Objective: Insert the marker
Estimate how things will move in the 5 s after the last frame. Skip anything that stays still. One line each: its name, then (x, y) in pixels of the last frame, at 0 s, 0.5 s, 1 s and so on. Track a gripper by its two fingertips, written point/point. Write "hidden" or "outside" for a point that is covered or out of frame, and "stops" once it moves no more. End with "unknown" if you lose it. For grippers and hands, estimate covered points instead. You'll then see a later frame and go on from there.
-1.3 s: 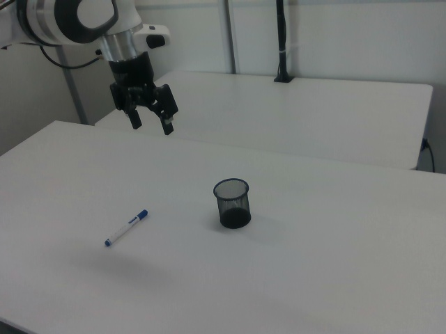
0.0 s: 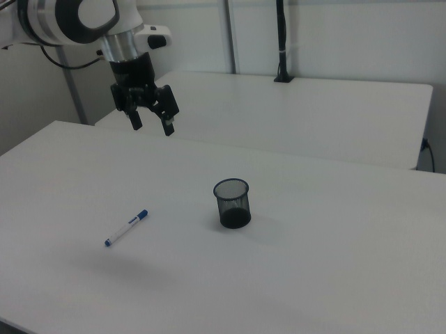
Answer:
blue and white marker: (127, 228) (127, 228) (127, 228) (127, 228) (127, 228) (127, 228) (142, 204) (158, 179) (174, 155) (199, 161) (224, 167)
gripper: (170, 134)/(141, 129) (159, 150)/(127, 147) (150, 176)/(121, 173) (150, 200)/(126, 194) (148, 213)/(128, 206) (148, 219)/(131, 214) (144, 218)/(139, 217) (158, 194)/(154, 192) (189, 142)/(184, 140) (232, 129)/(227, 128) (248, 147)/(243, 146)

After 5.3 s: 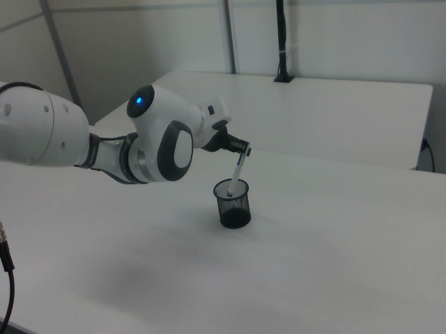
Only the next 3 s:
blue and white marker: (238, 170) (233, 190) (231, 198) stops
gripper: (248, 152)/(243, 151) (252, 153)/(240, 150) (257, 150)/(233, 142) (222, 147)/(201, 139) (164, 144)/(145, 134) (157, 138)/(132, 131) (161, 136)/(135, 129)

